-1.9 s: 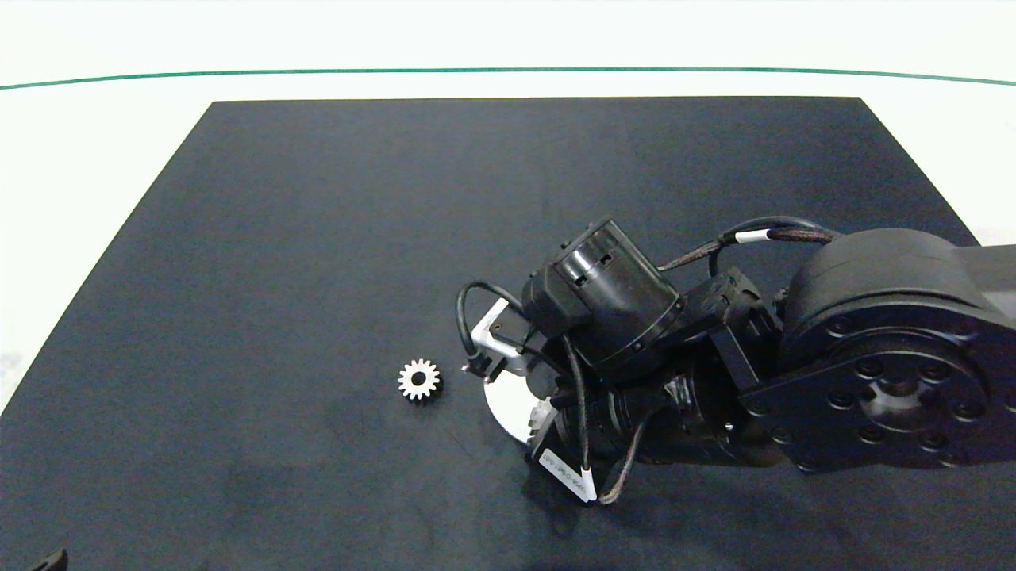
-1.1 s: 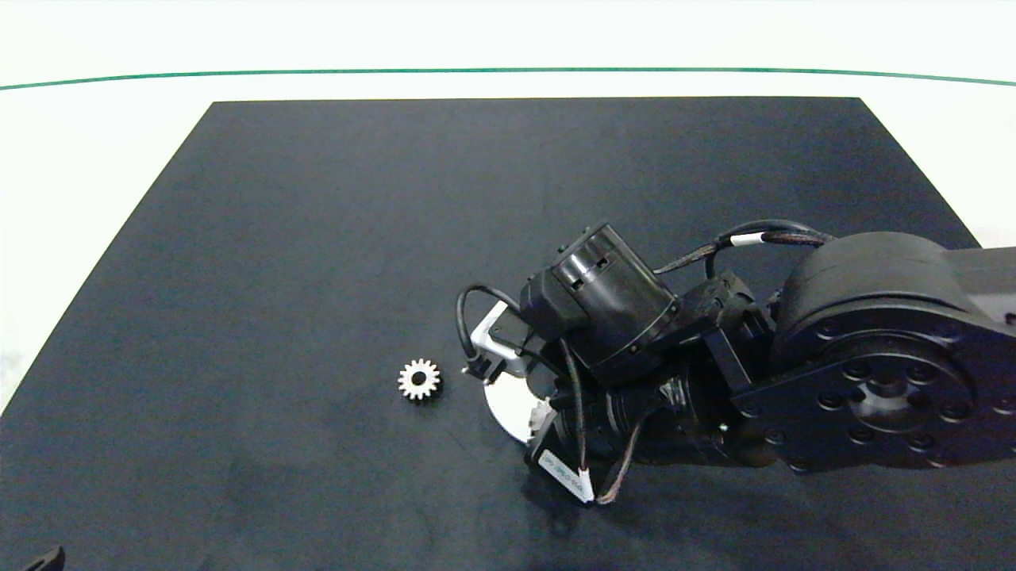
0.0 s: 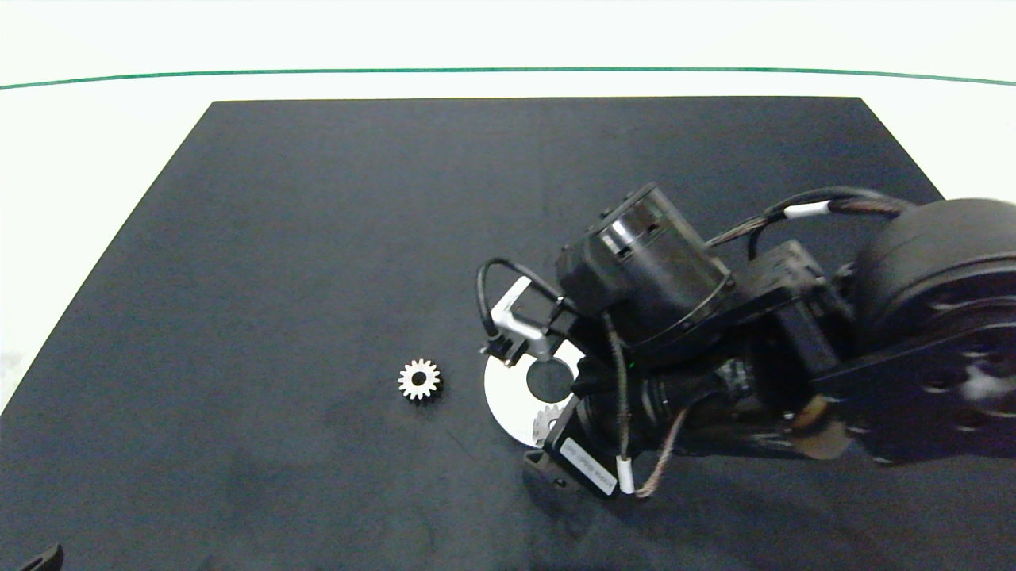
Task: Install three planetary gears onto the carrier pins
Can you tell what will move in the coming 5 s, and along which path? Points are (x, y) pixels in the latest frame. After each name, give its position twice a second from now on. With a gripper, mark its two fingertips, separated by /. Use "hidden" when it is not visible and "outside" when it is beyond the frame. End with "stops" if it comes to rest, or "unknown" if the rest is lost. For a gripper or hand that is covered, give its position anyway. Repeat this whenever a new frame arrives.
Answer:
small silver gear: hidden hidden (659, 305) (659, 305) (659, 305) (659, 305) (658, 305) (658, 305) (659, 308) (663, 315) (667, 323)
robot's right gripper: (528, 455)/(585, 363) (691, 302)/(761, 255) (672, 296)/(737, 261) (639, 306)/(700, 270) (636, 314)/(688, 281) (640, 314)/(682, 287) (642, 308)/(675, 288) (645, 309)/(668, 294) (648, 305)/(662, 295) (653, 303)/(658, 299) (660, 299)/(665, 295)

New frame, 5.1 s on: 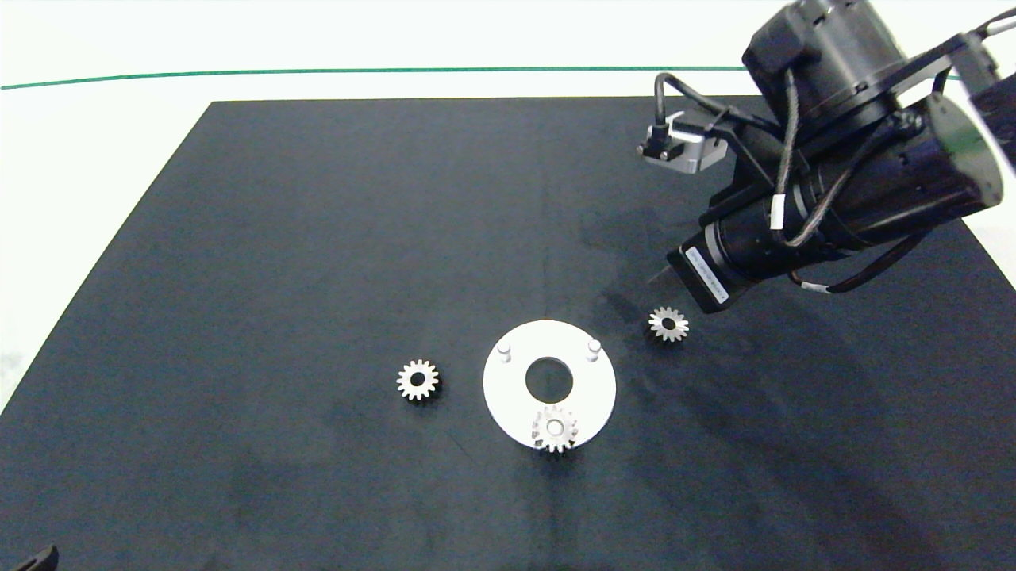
robot's right gripper: (660, 278)/(666, 274) (618, 307)/(686, 246) (649, 313)/(717, 263) (649, 334)/(712, 290) (647, 332)/(705, 294) (642, 327)/(690, 296) (646, 327)/(685, 302) (649, 325)/(678, 307) (654, 324)/(673, 312) (659, 325)/(669, 319) (664, 323)/(666, 322)

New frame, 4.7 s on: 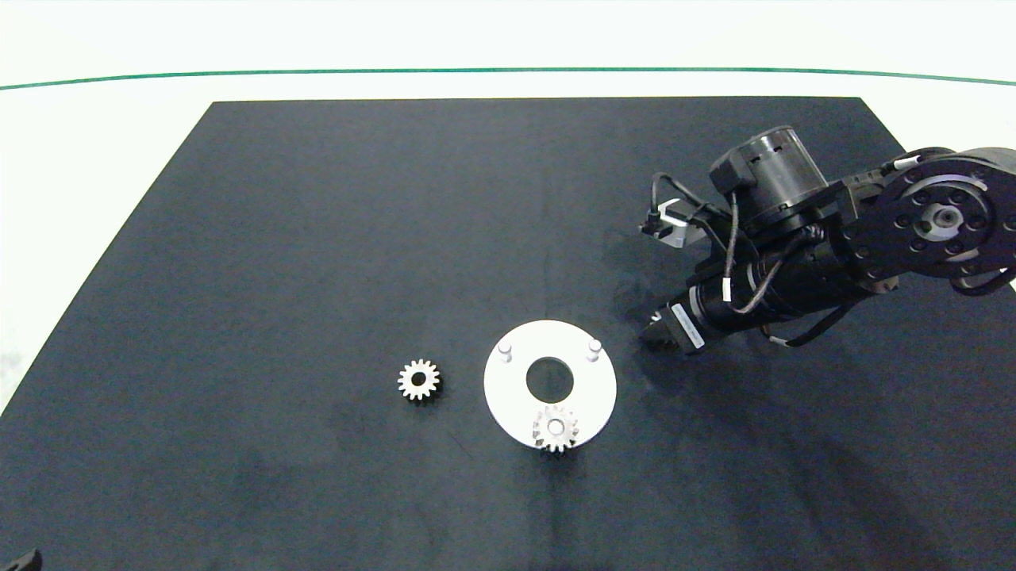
small silver gear: (668, 325) (668, 328) (669, 327) (670, 325) (662, 320) (634, 322) (610, 329) (595, 337) (594, 341) stops
robot's right gripper: (661, 324)/(668, 320) (665, 324)/(665, 324) (665, 328)/(665, 328) (666, 323)/(666, 323) (664, 305)/(664, 305) (632, 315)/(632, 315) (607, 312)/(607, 312) (590, 324)/(590, 324) (590, 330)/(590, 330) (593, 332)/(593, 332) (564, 363)/(621, 306)

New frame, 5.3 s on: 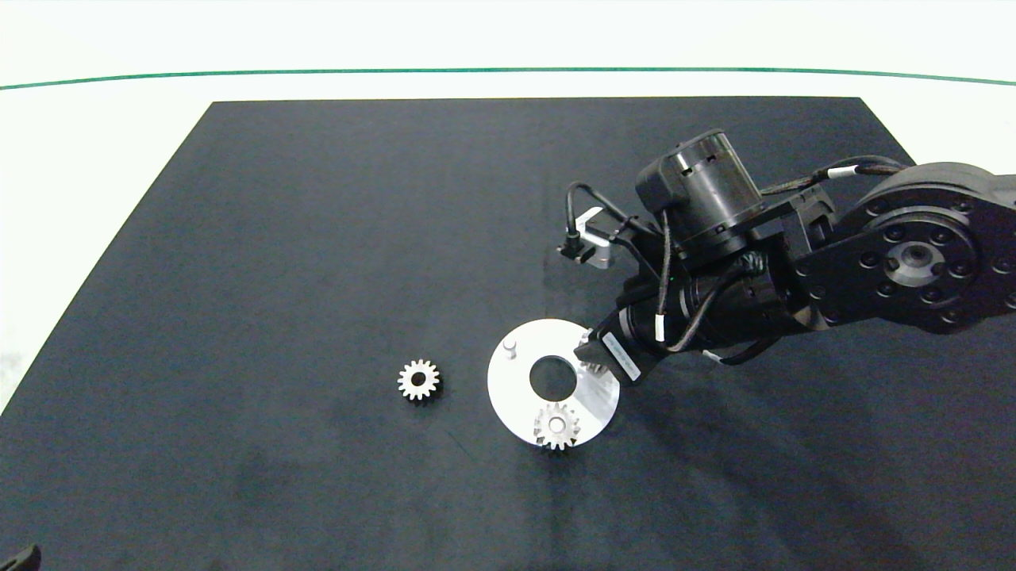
robot's left gripper: outside/(30, 567) outside/(38, 566) (7, 468)/(123, 531) (195, 405)/(279, 480) (300, 371)/(376, 436) (332, 371)/(403, 432) (354, 364)/(422, 420) (370, 362)/(438, 415) (382, 363)/(441, 411) (386, 367)/(435, 406) (392, 371)/(431, 402)
robot's right gripper: (566, 362)/(623, 305) (568, 340)/(630, 284) (885, 330)/(947, 247) outside outside outside outside outside outside stops

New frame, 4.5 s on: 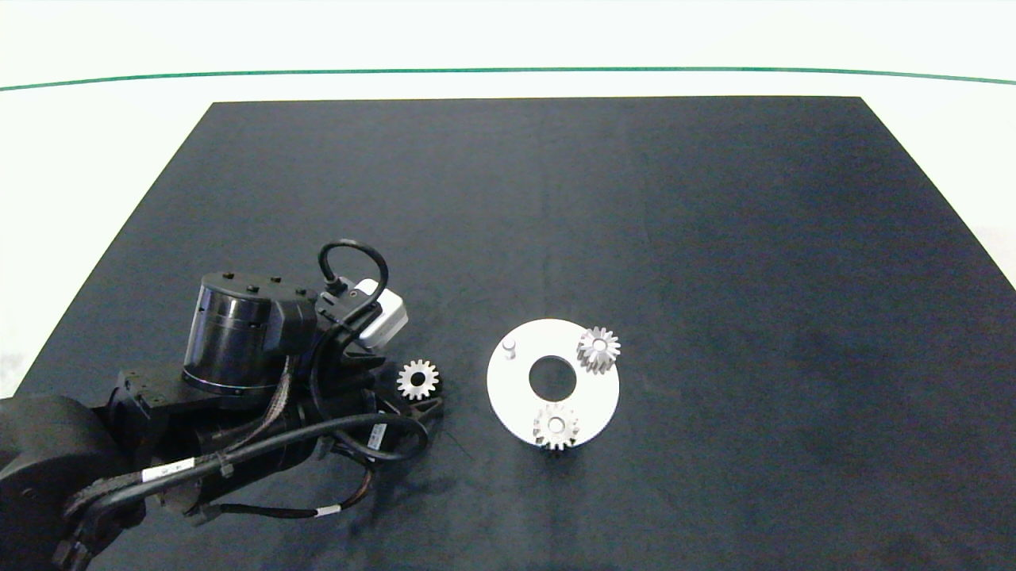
small silver gear: (419, 381) (417, 379) (415, 377) (414, 374) (416, 373) (418, 370) (426, 359) (447, 343) (472, 341) (498, 339) (509, 338)
robot's left gripper: (386, 366)/(436, 407) (392, 370)/(431, 401) (399, 376)/(428, 399) (404, 380)/(423, 395) (410, 384)/(420, 392) (416, 386)/(417, 386) (418, 376)/(418, 377) (446, 359)/(447, 360) (484, 348)/(484, 349) (503, 348)/(503, 349) (509, 352)/(510, 353)

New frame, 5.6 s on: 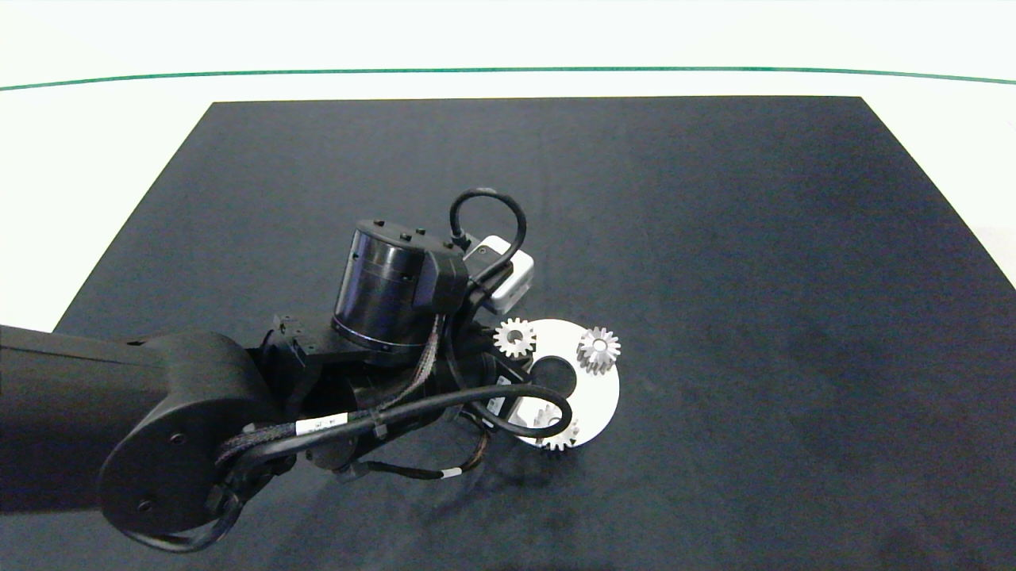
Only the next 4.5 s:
robot's left gripper: (513, 351)/(514, 352) (508, 346)/(508, 346) (505, 348)/(506, 348) (472, 319)/(545, 377) (472, 319)/(545, 376) (392, 286)/(471, 336) (0, 264)/(145, 296) outside outside outside

